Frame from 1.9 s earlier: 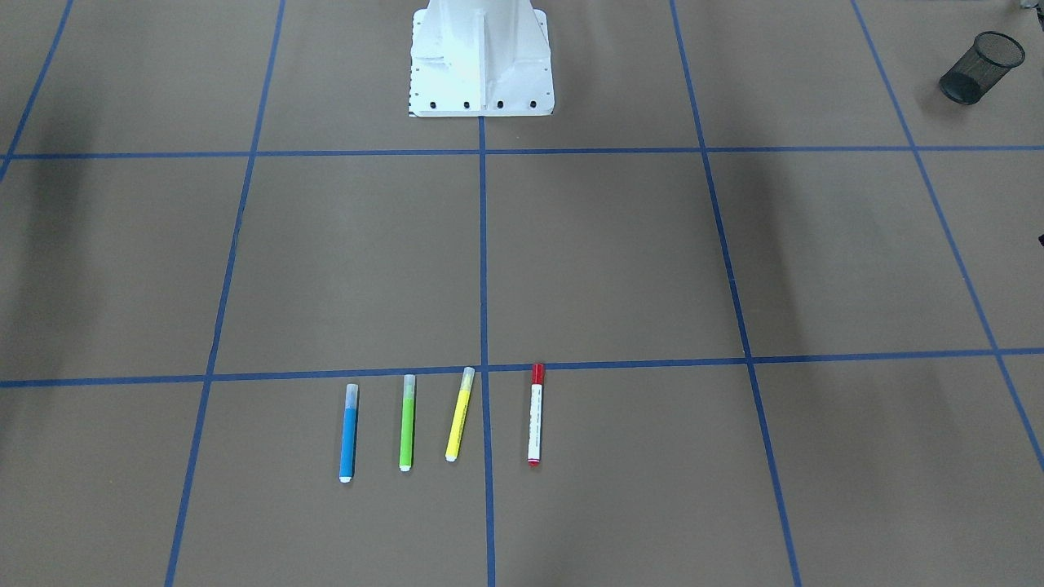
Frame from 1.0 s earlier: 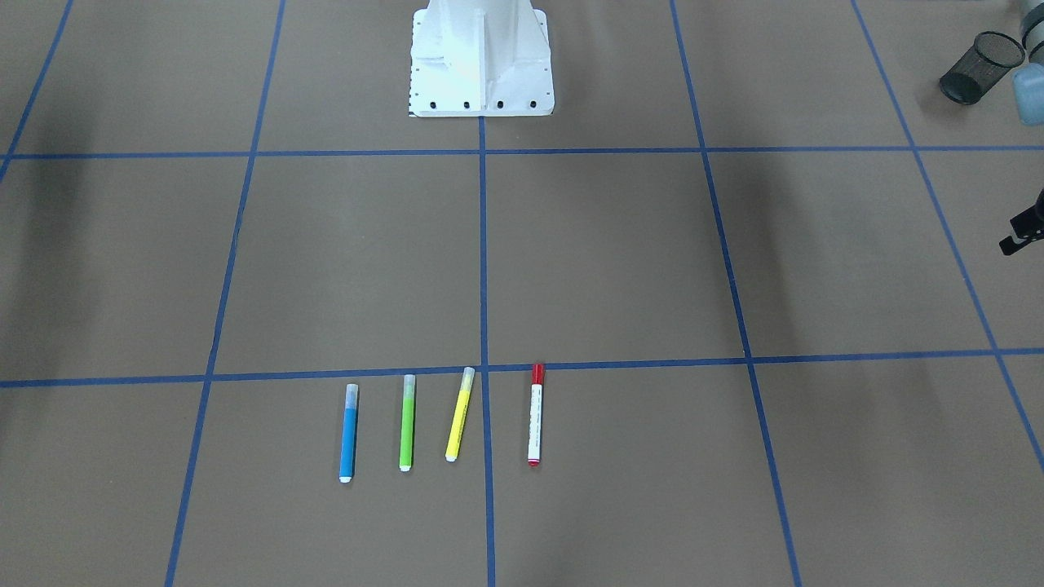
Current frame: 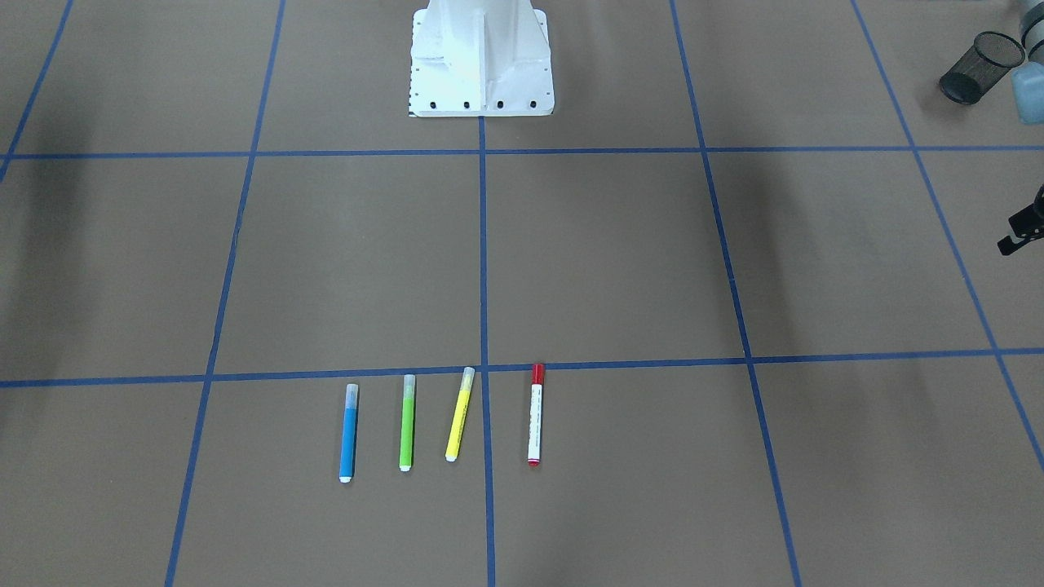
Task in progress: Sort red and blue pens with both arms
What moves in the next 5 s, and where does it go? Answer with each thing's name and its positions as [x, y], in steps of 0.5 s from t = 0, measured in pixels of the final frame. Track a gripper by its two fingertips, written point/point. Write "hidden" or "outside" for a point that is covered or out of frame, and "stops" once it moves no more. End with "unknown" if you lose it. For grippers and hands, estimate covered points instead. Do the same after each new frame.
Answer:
robot's right gripper: outside outside outside outside outside [44, 266]/outside [161, 290]/[99, 306] [289, 330]/[226, 342] [350, 376]/[287, 381] [369, 385]/[307, 383] [376, 403]/[318, 398]

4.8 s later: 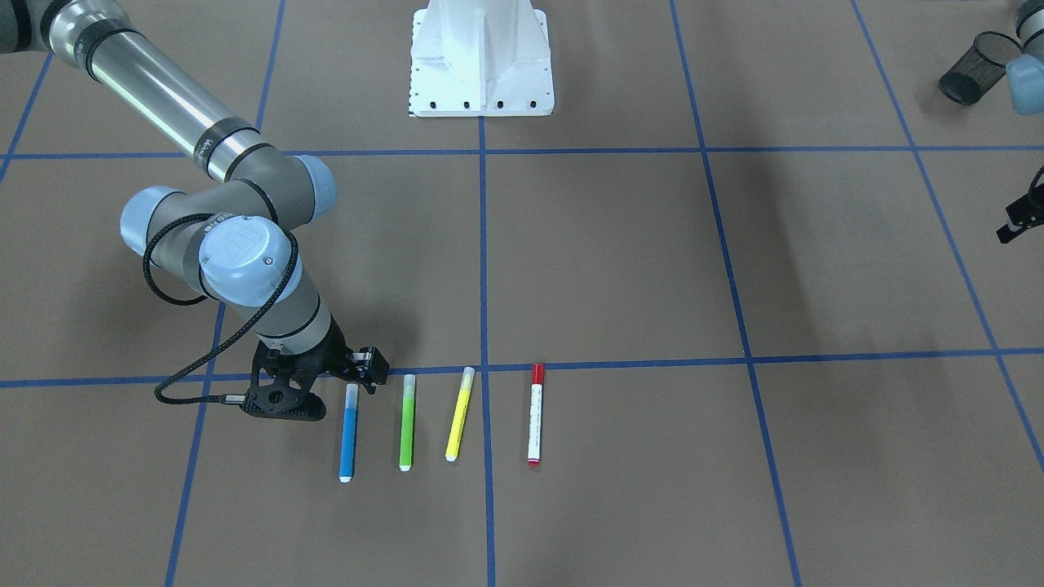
blue pen: [347, 432] [347, 432] [347, 432] [349, 432] [332, 426] [309, 417] [285, 407] [202, 371] [150, 340] [100, 310] [72, 291]
robot's left gripper: outside/[1002, 239] outside/[1002, 240] outside/[1001, 240] outside/[1001, 240] outside/[993, 250] [991, 284]/[935, 279] [909, 315]/[853, 305] [800, 342]/[743, 332] [686, 359]/[631, 350] [609, 380]/[557, 371] [576, 382]/[530, 374]
robot's right gripper: [373, 393]/[313, 389] [380, 406]/[326, 401] [377, 407]/[341, 405] [365, 407]/[350, 406] [361, 406]/[350, 405] [328, 388]/[317, 386] [270, 364]/[259, 362] [199, 331]/[189, 329] [139, 296]/[130, 294] [103, 274]/[94, 272] [94, 259]/[86, 257]

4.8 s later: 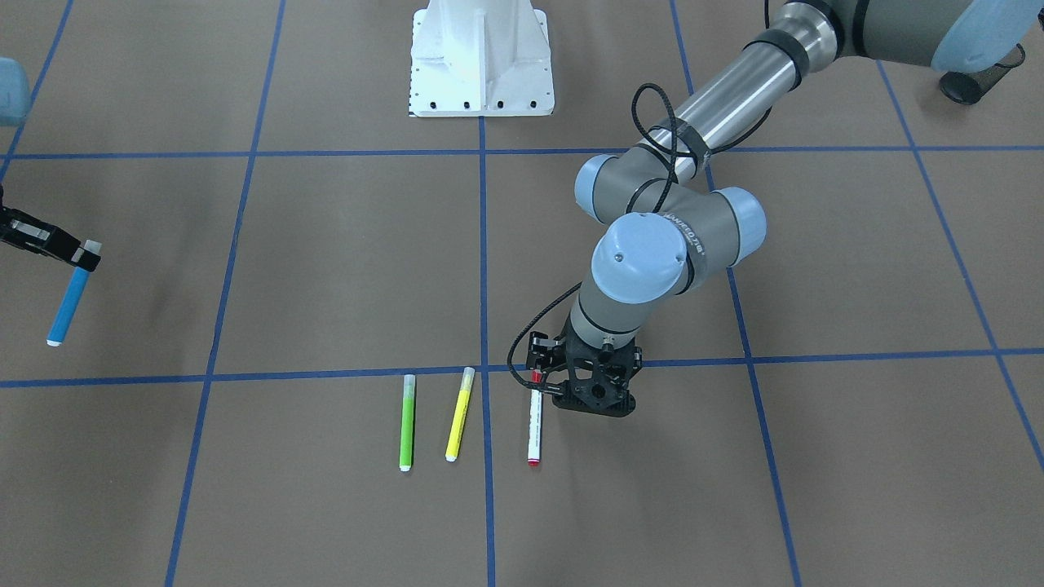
blue pen: [73, 293] [71, 289] [69, 284] [67, 280] [66, 280] [64, 278] [59, 270] [49, 247] [39, 223] [33, 219] [28, 220]
white pen with red cap: [535, 414] [535, 414] [535, 414] [535, 414] [542, 411] [579, 397] [632, 374] [728, 329] [824, 285] [905, 259] [982, 237]
robot's left gripper: [589, 383]/[541, 374] [565, 381]/[522, 373] [556, 383]/[517, 375] [553, 382]/[519, 375] [547, 379]/[525, 375] [547, 378]/[536, 376] [637, 334]/[627, 333] [736, 292]/[727, 291] [819, 249]/[812, 250] [900, 202]/[896, 204] [973, 208]/[968, 209]
robot's right gripper: [96, 264]/[88, 262] [92, 257]/[84, 255] [89, 254]/[81, 252] [89, 254]/[81, 252] [89, 254]/[81, 253] [88, 254]/[80, 252] [81, 247]/[73, 245] [63, 216]/[56, 214] [58, 197]/[52, 195] [53, 195]/[47, 194] [50, 197]/[44, 195]

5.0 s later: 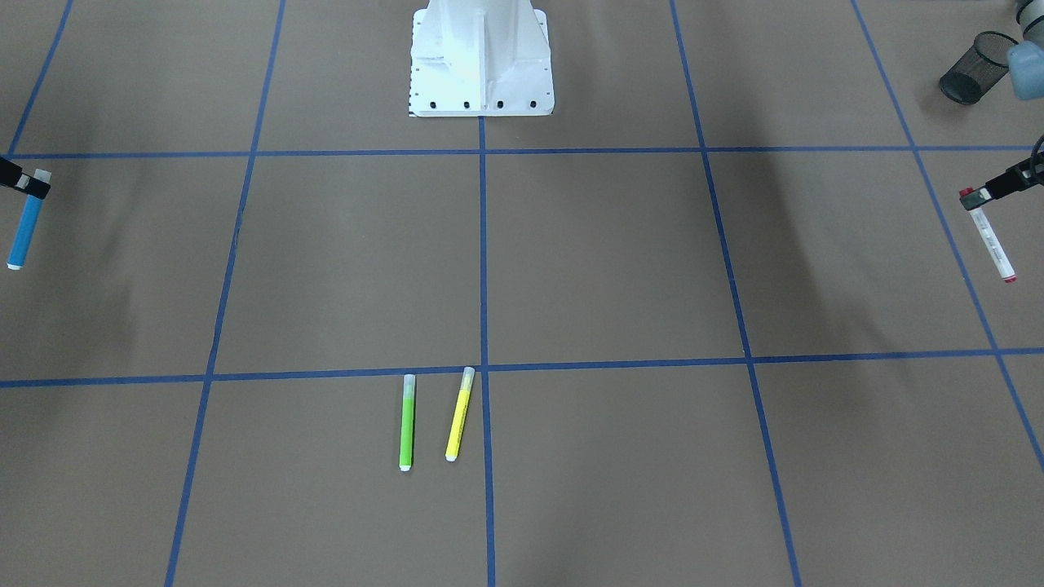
white pen with red cap: [989, 235] hidden hidden hidden hidden hidden [1026, 16] [1019, 16] [1012, 16] [1000, 27] [981, 59]
robot's left gripper: [978, 210]/[973, 212] [1042, 233]/[1033, 235] outside outside outside outside outside outside outside outside [1011, 2]/[1000, 13]

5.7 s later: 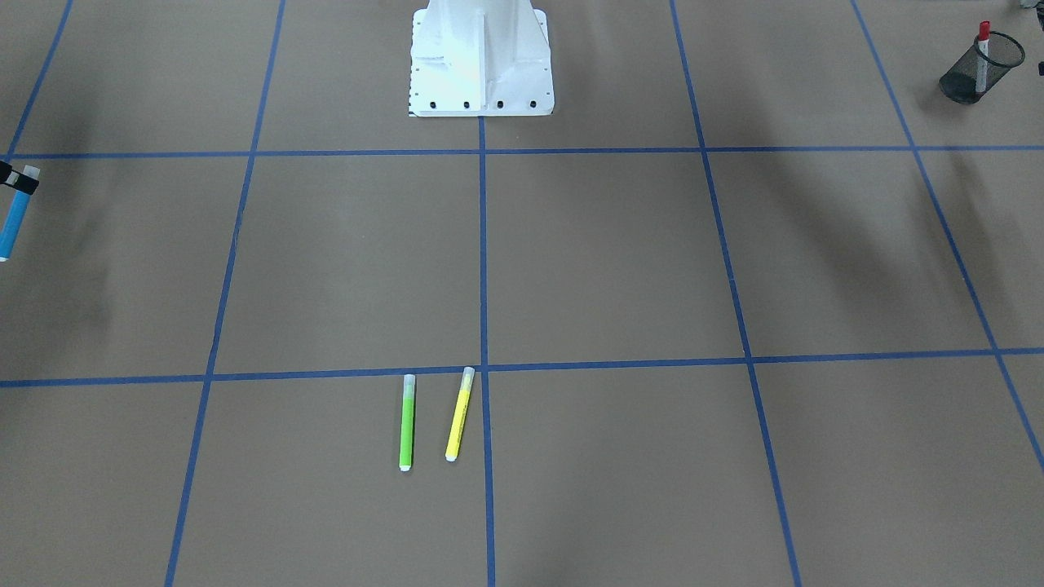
robot's left gripper: outside/[1039, 70] outside outside outside outside outside outside outside outside outside outside
robot's right gripper: [39, 193]/[33, 191] [24, 171]/[19, 169] outside outside outside outside outside outside outside outside outside

